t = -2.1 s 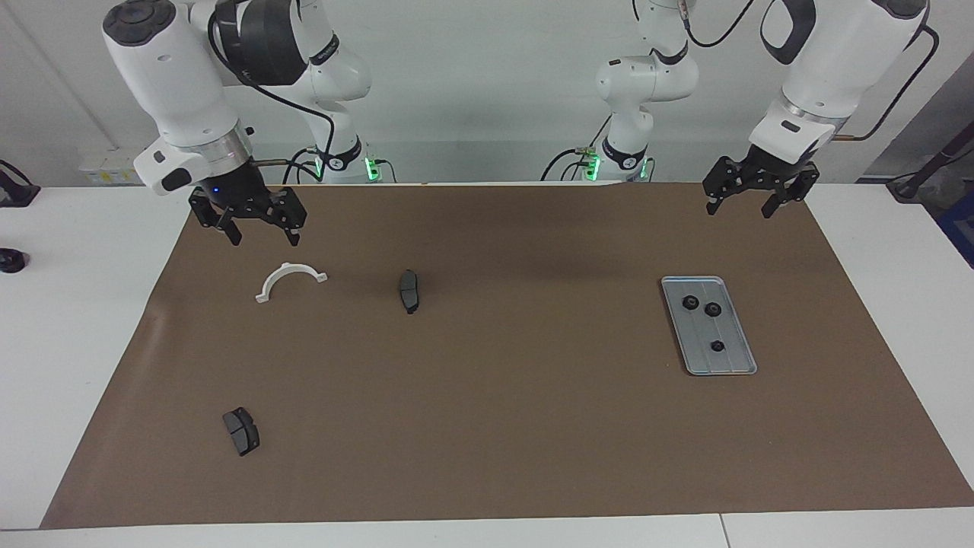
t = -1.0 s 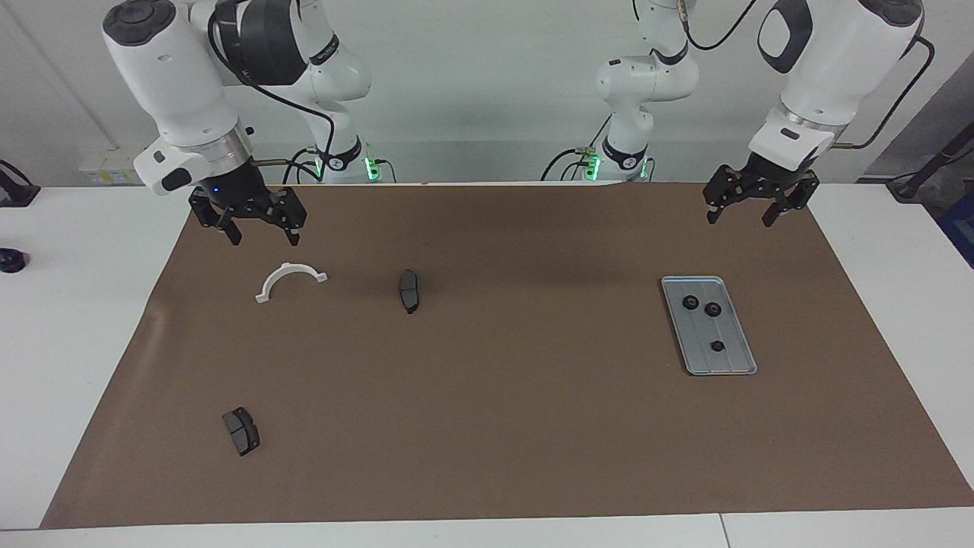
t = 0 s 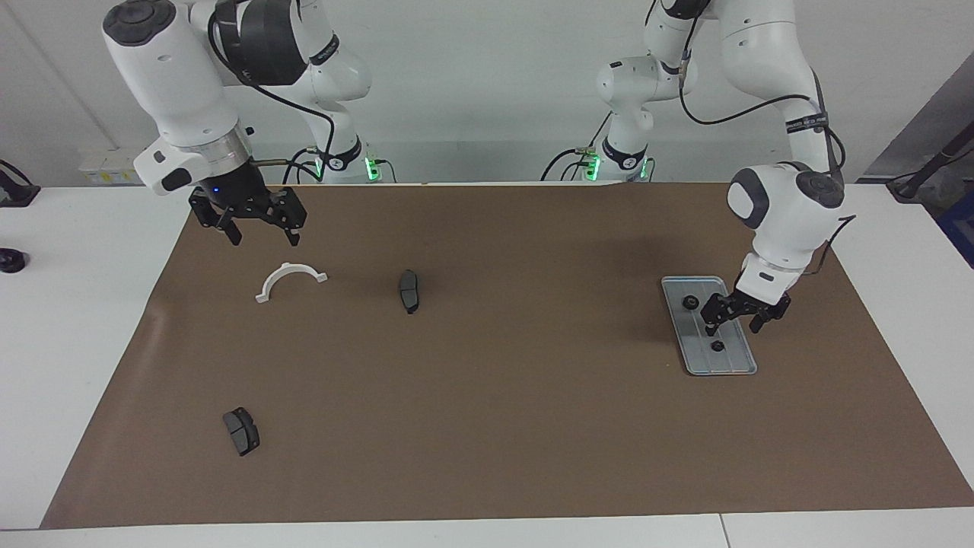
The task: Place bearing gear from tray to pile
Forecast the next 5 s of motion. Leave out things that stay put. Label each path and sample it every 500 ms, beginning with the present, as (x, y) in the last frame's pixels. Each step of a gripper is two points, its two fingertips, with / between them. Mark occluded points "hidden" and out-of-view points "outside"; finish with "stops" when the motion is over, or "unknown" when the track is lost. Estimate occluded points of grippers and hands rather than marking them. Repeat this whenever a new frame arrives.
small black bearing gear: (717, 346) (717, 346) (717, 346) (716, 345) (685, 324) (587, 321) (527, 336) (513, 347) stops
robot's left gripper: (712, 335)/(753, 332) (704, 349)/(731, 347) (705, 348)/(724, 347) (710, 347)/(720, 346) (711, 320)/(721, 318) (578, 321)/(587, 318) (516, 341)/(523, 336) (509, 354)/(516, 349) (536, 345)/(561, 326) (668, 319)/(697, 297) (702, 314)/(724, 292)
robot's right gripper: (239, 241)/(293, 241) (239, 241)/(293, 241) (239, 241)/(293, 241) (239, 241)/(293, 241) (239, 241)/(293, 241) (239, 241)/(293, 241) (239, 241)/(293, 241) (233, 245)/(287, 246) (230, 248)/(285, 249) (250, 256)/(304, 255) (332, 274)/(384, 269)

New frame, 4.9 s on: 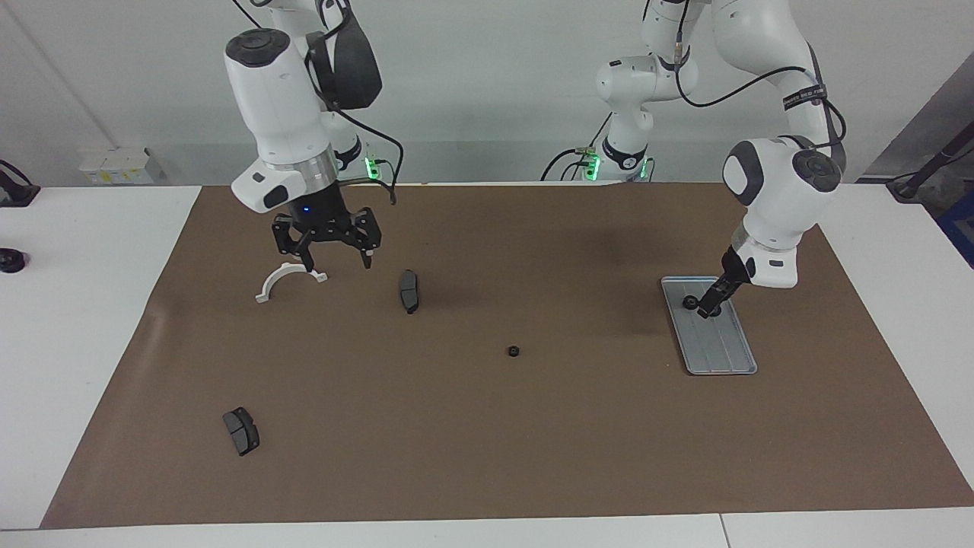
small black bearing gear: (513, 350) (513, 350) (513, 350) (513, 350) (513, 350) (513, 350) (516, 351) (507, 359) (433, 398) (362, 418) (308, 415)
black bearing gear: (689, 301) (689, 301) (689, 301) (689, 301) (707, 297) (715, 294) (714, 295) (700, 294) (613, 293) (532, 299) (498, 314)
robot's left gripper: (705, 315)/(729, 293) (696, 311)/(709, 296) (689, 311)/(701, 297) (690, 309)/(697, 301) (705, 305)/(713, 296) (715, 298)/(724, 289) (714, 298)/(723, 289) (705, 299)/(714, 290) (617, 297)/(628, 291) (512, 307)/(523, 301) (488, 325)/(498, 319)
robot's right gripper: (313, 268)/(366, 265) (399, 307)/(451, 301) (475, 346)/(524, 342) (511, 348)/(554, 342) (499, 356)/(540, 352) (501, 356)/(538, 355) (513, 358)/(527, 358) (509, 360)/(523, 361) (436, 398)/(451, 400) (329, 415)/(343, 421) (283, 406)/(296, 413)

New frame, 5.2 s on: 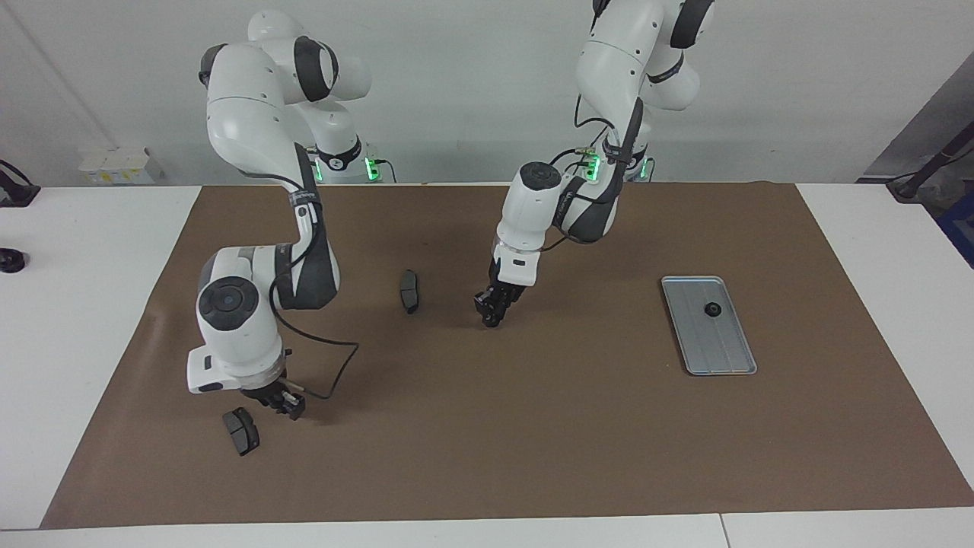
small black bearing gear: (291, 413) (281, 407) (286, 380) (280, 373) stops
black bearing gear: (490, 320) (492, 324) (492, 324) (492, 324) (492, 324) (492, 324) (492, 324) (491, 325) (475, 337) (416, 373) (347, 405)
black bearing gear: (712, 309) (712, 309) (712, 309) (712, 309) (712, 309) (712, 310) (710, 312) (714, 309) (730, 285) (661, 276) (534, 290)
robot's left gripper: (487, 326)/(498, 320) (511, 325)/(536, 306) (660, 311)/(681, 284) (736, 316)/(753, 291) (715, 318)/(728, 300) (709, 322)/(721, 305) (712, 320)/(719, 311) (726, 312)/(734, 302) (739, 288)/(749, 279) (644, 281)/(657, 273) (526, 296)/(538, 290)
robot's right gripper: (265, 404)/(278, 411) (267, 386)/(279, 394) (265, 361)/(294, 379) (357, 361)/(400, 375) (462, 334)/(506, 334) (465, 332)/(506, 329) (475, 327)/(511, 324) (489, 328)/(503, 326) (477, 338)/(492, 337) (405, 382)/(422, 382) (337, 409)/(355, 409)

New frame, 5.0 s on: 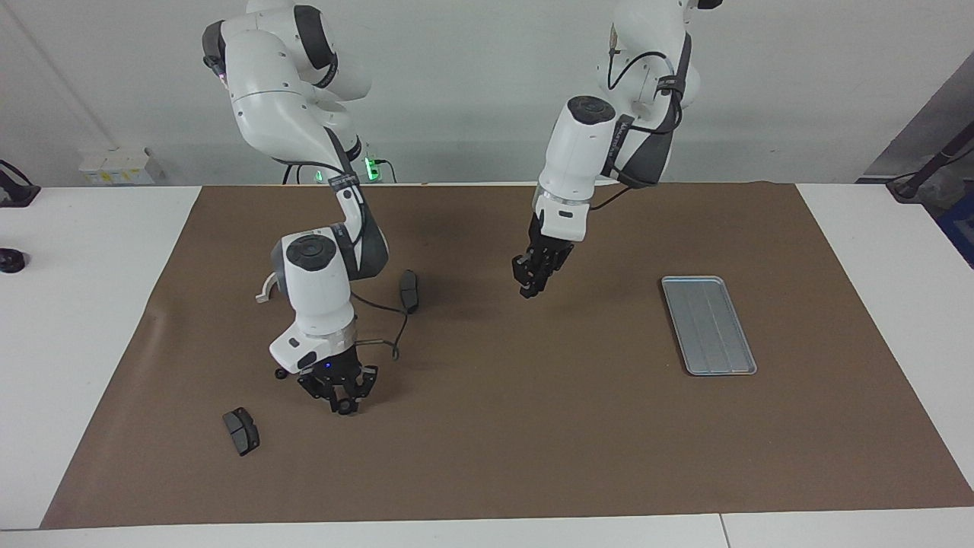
black bearing gear: (344, 406) (321, 419) stops
black bearing gear: (528, 291) (496, 323) (492, 327) (489, 332) (489, 333) (489, 333) (489, 333) (486, 333) (482, 334) (456, 342) (372, 362)
robot's left gripper: (523, 297)/(535, 291) (494, 329)/(504, 322) (489, 334)/(501, 328) (501, 333)/(528, 316) (611, 307)/(648, 295) (681, 271)/(728, 273) (707, 220)/(759, 221) (708, 206)/(760, 208) (725, 205)/(776, 205) stops
robot's right gripper: (335, 410)/(353, 409) (314, 422)/(331, 421) (307, 422)/(336, 419) (318, 422)/(368, 417) (419, 387)/(466, 384) (463, 347)/(506, 343) (470, 337)/(502, 333) (476, 336)/(495, 334) (477, 337)/(492, 335) (438, 343)/(454, 343) (357, 365)/(374, 365)

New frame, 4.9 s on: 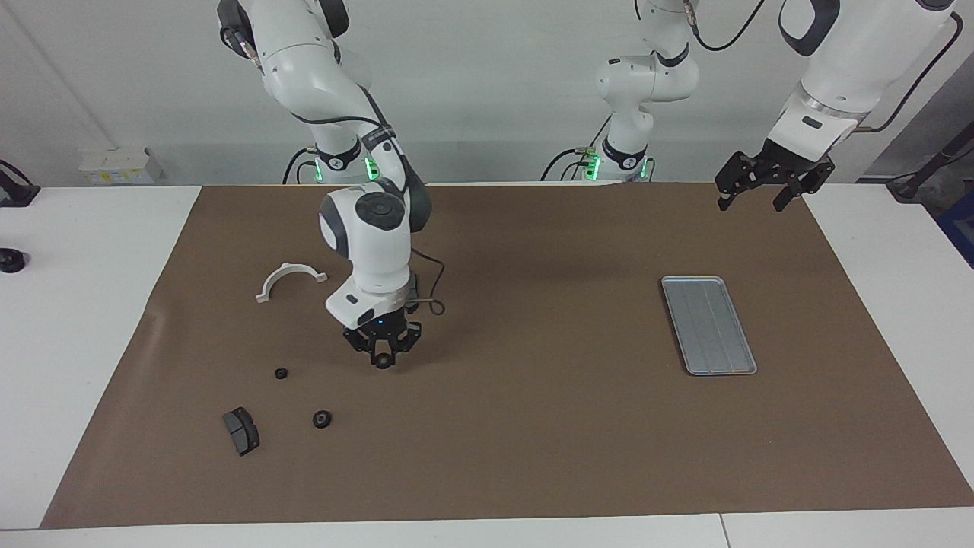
black bearing gear: (382, 361) (338, 365) (345, 356) stops
robot's right gripper: (376, 361)/(393, 362) (330, 365)/(347, 366) (326, 351)/(361, 354) (311, 323)/(359, 330) (294, 276)/(345, 280) (279, 231)/(331, 236) (259, 218)/(311, 223) (226, 205)/(280, 205) (172, 183)/(229, 182) (189, 211)/(246, 209) (245, 232)/(300, 226)

